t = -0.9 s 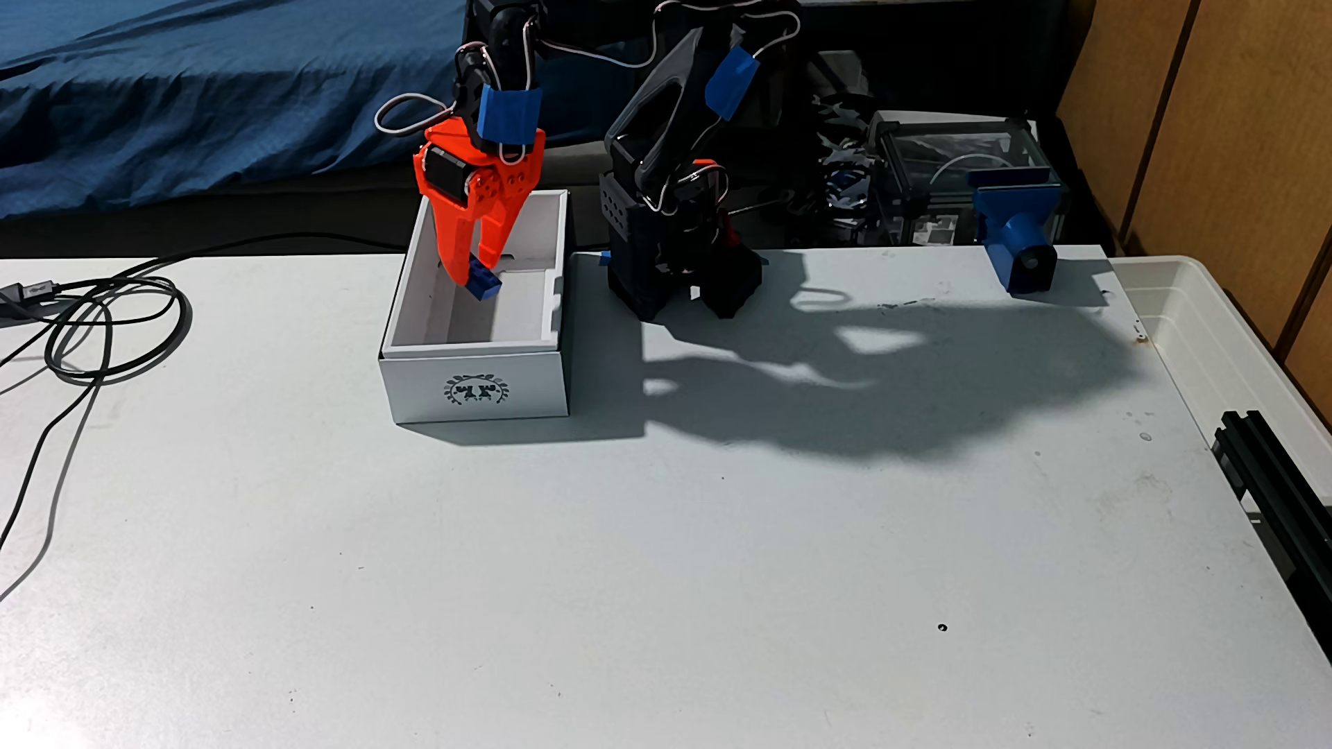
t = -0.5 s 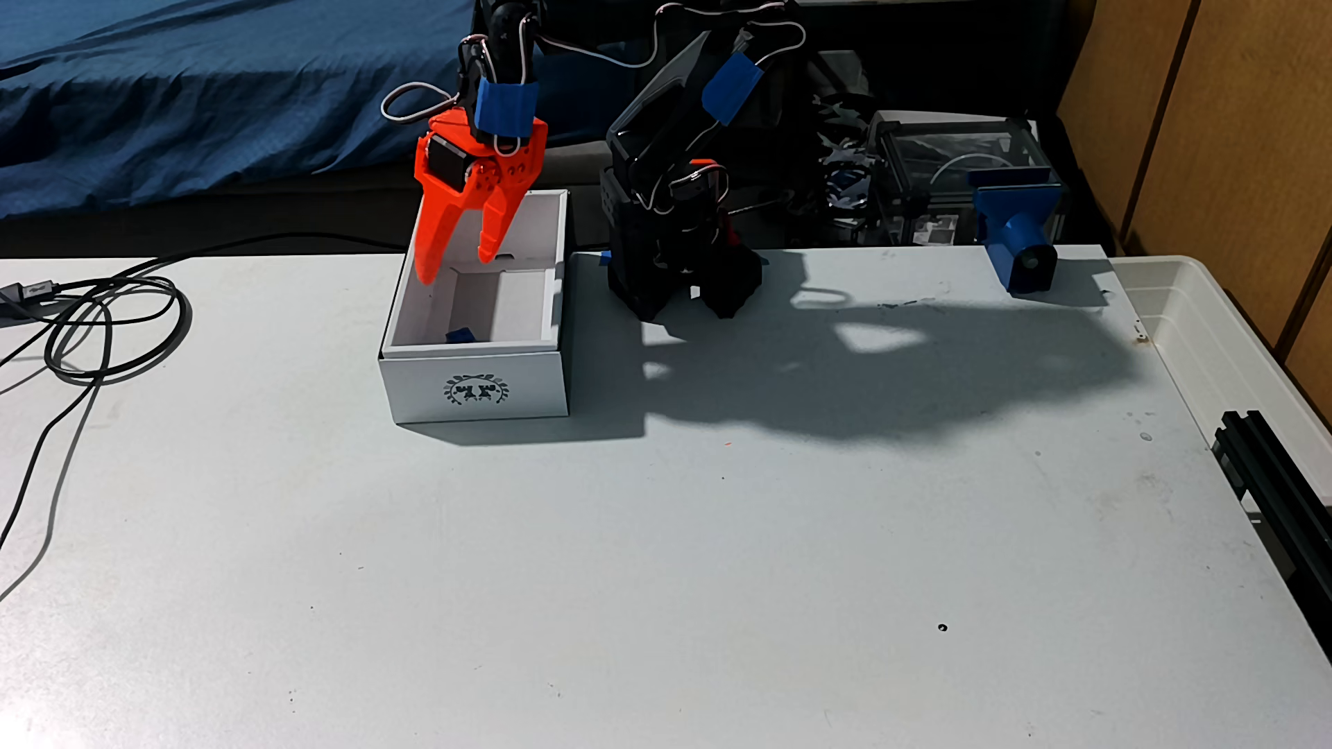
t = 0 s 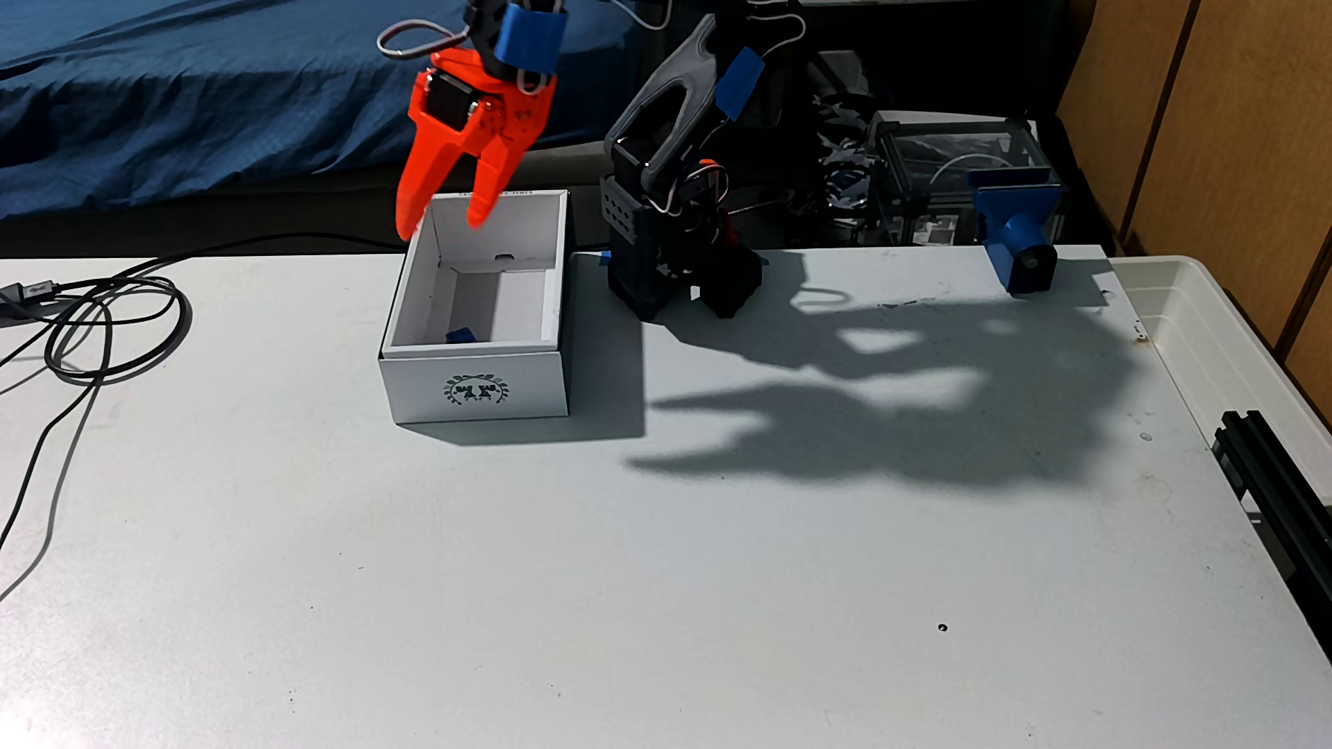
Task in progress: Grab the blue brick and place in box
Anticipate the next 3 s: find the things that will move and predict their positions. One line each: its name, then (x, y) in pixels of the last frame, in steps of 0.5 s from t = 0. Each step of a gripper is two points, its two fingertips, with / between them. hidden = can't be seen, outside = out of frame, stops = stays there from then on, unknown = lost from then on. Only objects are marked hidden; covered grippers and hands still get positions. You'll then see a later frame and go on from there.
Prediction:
gripper: (472, 232)/(429, 240) (579, 280)/(556, 265) (692, 334)/(692, 309) (711, 410)/(714, 398) stops

